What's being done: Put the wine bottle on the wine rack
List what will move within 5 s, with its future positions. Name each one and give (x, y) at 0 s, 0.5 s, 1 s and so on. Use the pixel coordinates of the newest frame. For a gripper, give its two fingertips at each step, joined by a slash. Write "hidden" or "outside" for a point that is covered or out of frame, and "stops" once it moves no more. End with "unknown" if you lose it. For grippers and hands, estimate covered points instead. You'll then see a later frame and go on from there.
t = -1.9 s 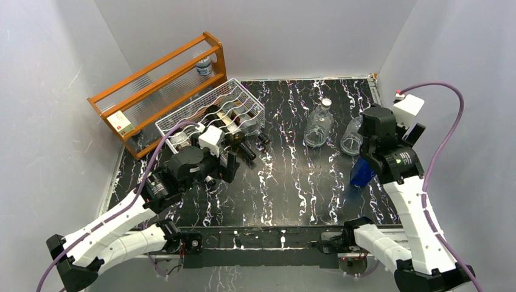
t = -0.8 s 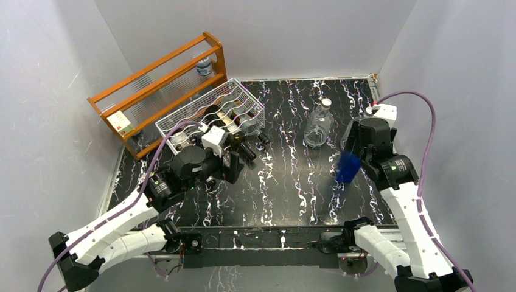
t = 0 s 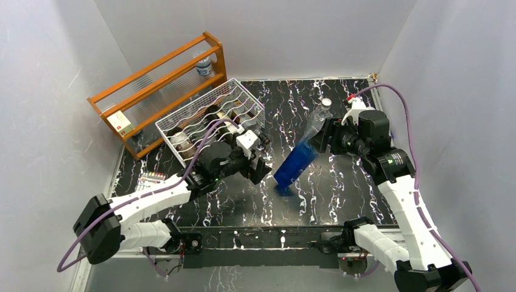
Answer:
blue square bottle: (302, 156) (296, 150) (292, 147) (290, 146) (281, 148) (273, 149) (271, 152) (270, 155) (269, 159) (270, 156) (272, 153)
robot's left gripper: (255, 151)/(271, 168) (273, 147)/(286, 168) (279, 151)/(286, 165) (272, 148)/(278, 163) (257, 139)/(261, 155) (254, 132)/(255, 146) (256, 134)/(256, 147) (256, 139)/(254, 153) (255, 142)/(252, 157) (254, 134)/(252, 157) (249, 129)/(250, 153)
robot's right gripper: (310, 140)/(326, 139) (307, 132)/(321, 134) (305, 131)/(318, 134) (302, 131)/(319, 133) (312, 121)/(333, 116) (296, 134)/(312, 126) (288, 160)/(301, 151) (284, 173)/(296, 162) (283, 180)/(292, 170) (282, 178)/(292, 167) (286, 172)/(299, 163)

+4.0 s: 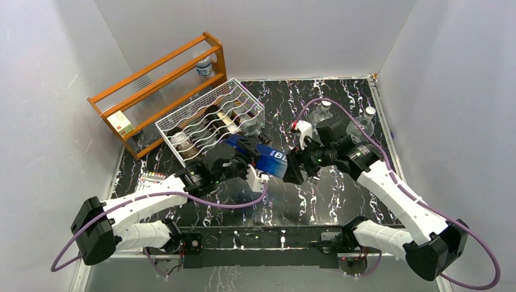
blue square bottle: (268, 159) (270, 156) (271, 154) (272, 147) (270, 129) (255, 115) (249, 112) (247, 108) stops
robot's left gripper: (256, 142)/(253, 156) (254, 141)/(252, 156) (252, 130)/(252, 154) (241, 121)/(249, 147) (214, 110)/(241, 128) (191, 125)/(220, 136) (196, 129)/(223, 141) (198, 131)/(225, 142) (199, 131)/(227, 143) (197, 131)/(224, 142) (194, 132)/(222, 143)
robot's right gripper: (283, 179)/(295, 167) (281, 179)/(291, 168) (284, 174)/(295, 164) (289, 172)/(302, 163) (278, 147)/(291, 139) (262, 136)/(275, 129) (257, 133)/(270, 125) (256, 127)/(268, 119) (254, 124)/(266, 116) (252, 121)/(265, 112) (251, 115)/(267, 104)

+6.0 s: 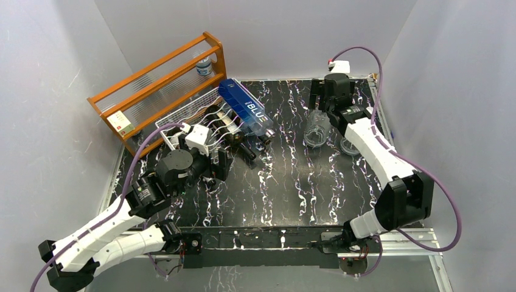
clear embossed glass bottle: (318, 125) (318, 126) (314, 132) (306, 151) (306, 158) (306, 158) (306, 159) (304, 161) (294, 166) (280, 175) (266, 182)
robot's left gripper: (207, 148)/(232, 157) (208, 148)/(233, 157) (209, 149)/(234, 158) (221, 149)/(245, 158) (223, 150)/(247, 159) (222, 152)/(245, 161) (223, 152)/(247, 161) (228, 155)/(252, 162) (240, 158)/(262, 162) (237, 150)/(259, 151) (231, 151)/(254, 151)
robot's right gripper: (316, 99)/(338, 101) (319, 110)/(328, 110) (314, 120)/(323, 120) (307, 143)/(316, 141) (302, 143)/(316, 141) (301, 141)/(313, 139) (303, 146)/(312, 144) (303, 141)/(312, 142) (303, 160)/(310, 162) (288, 180)/(295, 179) (279, 200)/(286, 198)

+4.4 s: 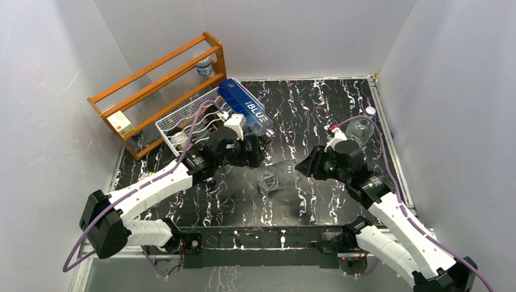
clear embossed glass bottle: (282, 174) (268, 182) (260, 183) (260, 179) (258, 178) (258, 178) (258, 178) (261, 177) (267, 176) (270, 178) (266, 172)
robot's left gripper: (241, 153)/(263, 156) (233, 150)/(255, 151) (230, 154)/(252, 154) (233, 162)/(253, 162) (239, 164)/(254, 163) (243, 161)/(252, 161) (244, 161)/(252, 161) (243, 160)/(251, 160) (231, 155)/(248, 155) (216, 142)/(236, 141) (184, 132)/(207, 129)
robot's right gripper: (296, 167)/(303, 168) (283, 191)/(289, 189) (279, 208)/(285, 205) (278, 210)/(284, 206) (276, 209)/(283, 205) (272, 202)/(281, 196) (271, 202)/(280, 196) (272, 201)/(278, 196) (283, 203)/(289, 199) (282, 202)/(287, 197) (268, 187)/(274, 182)

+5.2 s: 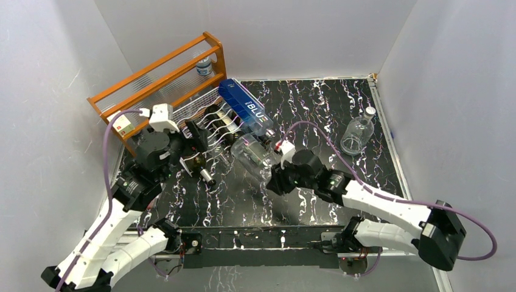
clear embossed glass bottle: (254, 159) (234, 132) (218, 110) stops
robot's left gripper: (183, 132)/(206, 129) (167, 135)/(192, 131) (157, 137)/(184, 133) (161, 138)/(189, 135) (164, 138)/(191, 136) (165, 138)/(192, 136) (171, 141)/(198, 140) (189, 149)/(214, 151) (197, 147)/(221, 150) stops
robot's right gripper: (266, 184)/(273, 180) (233, 143)/(240, 139) (229, 133)/(236, 129) (228, 129)/(236, 125) (227, 128)/(235, 125) (223, 123)/(237, 116) (235, 107)/(252, 99) (285, 112)/(308, 107) (348, 101)/(370, 109) (363, 104)/(383, 115) (362, 115)/(374, 120)

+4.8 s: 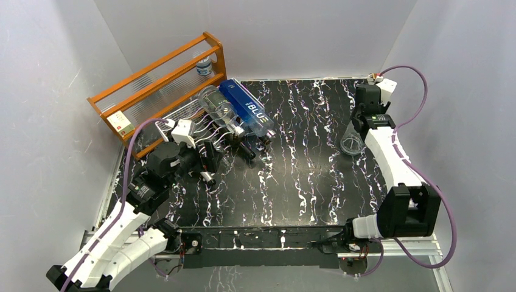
clear round glass bottle: (357, 133) (350, 134) (338, 139) (329, 144) (324, 148) (315, 154) (284, 171) (270, 176) (259, 177) (252, 177) (250, 177)
robot's left gripper: (199, 148)/(223, 152) (199, 149)/(223, 153) (200, 149)/(223, 153) (201, 149)/(224, 153) (201, 149)/(224, 153) (204, 149)/(227, 153) (203, 150)/(227, 153) (206, 154)/(230, 155) stops
robot's right gripper: (363, 116)/(373, 120) (360, 116)/(368, 119) (337, 127)/(345, 128) (333, 127)/(347, 129) (333, 128)/(343, 129) (316, 145)/(326, 145) (291, 164)/(298, 162) (267, 174)/(273, 169) (269, 191)/(275, 185) (276, 203)/(281, 197) (275, 205)/(281, 200)

